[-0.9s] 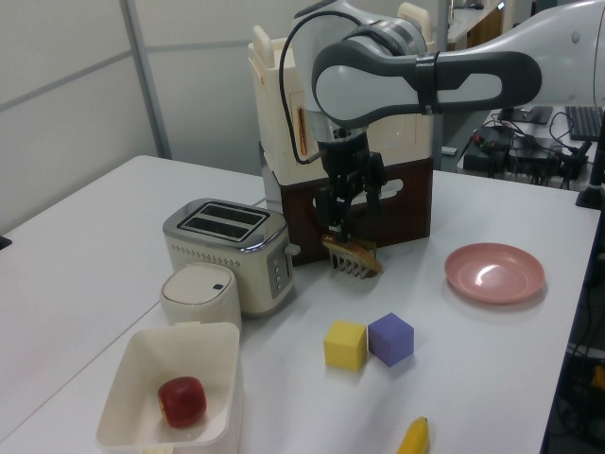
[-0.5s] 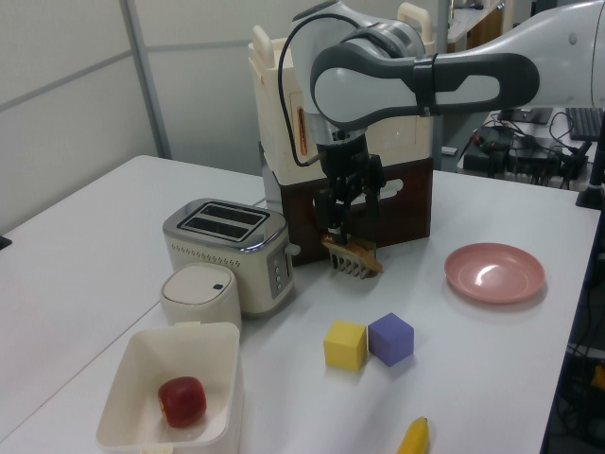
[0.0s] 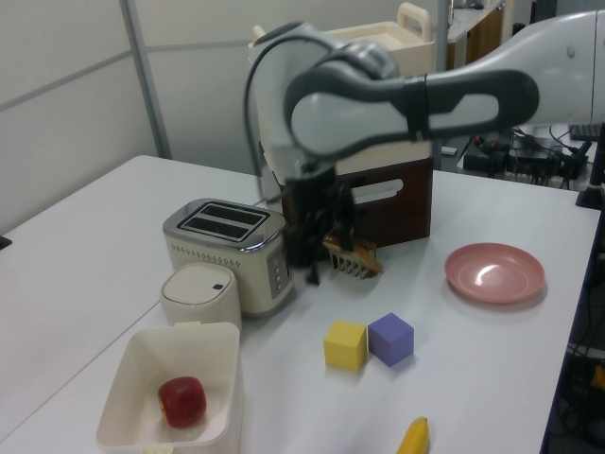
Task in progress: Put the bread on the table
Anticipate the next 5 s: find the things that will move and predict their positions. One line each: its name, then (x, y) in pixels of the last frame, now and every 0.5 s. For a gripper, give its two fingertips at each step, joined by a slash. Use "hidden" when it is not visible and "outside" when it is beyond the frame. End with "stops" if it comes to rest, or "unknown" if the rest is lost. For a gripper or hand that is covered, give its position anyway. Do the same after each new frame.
gripper: (347, 253)/(316, 283) (311, 359)/(264, 399) outside outside outside outside outside outside (310, 362)/(288, 374) outside outside

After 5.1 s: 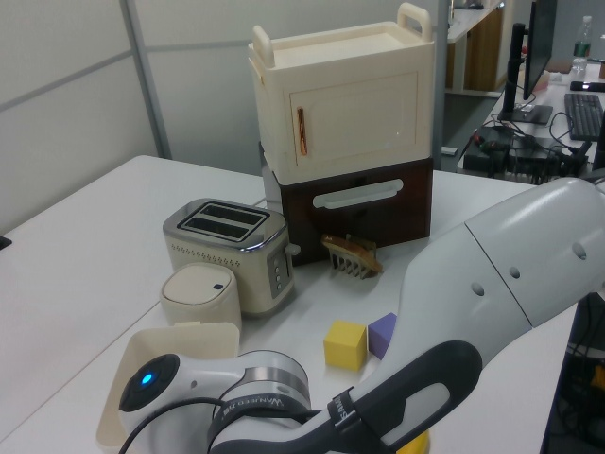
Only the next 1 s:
gripper: outside outside (322, 371)/(315, 376)

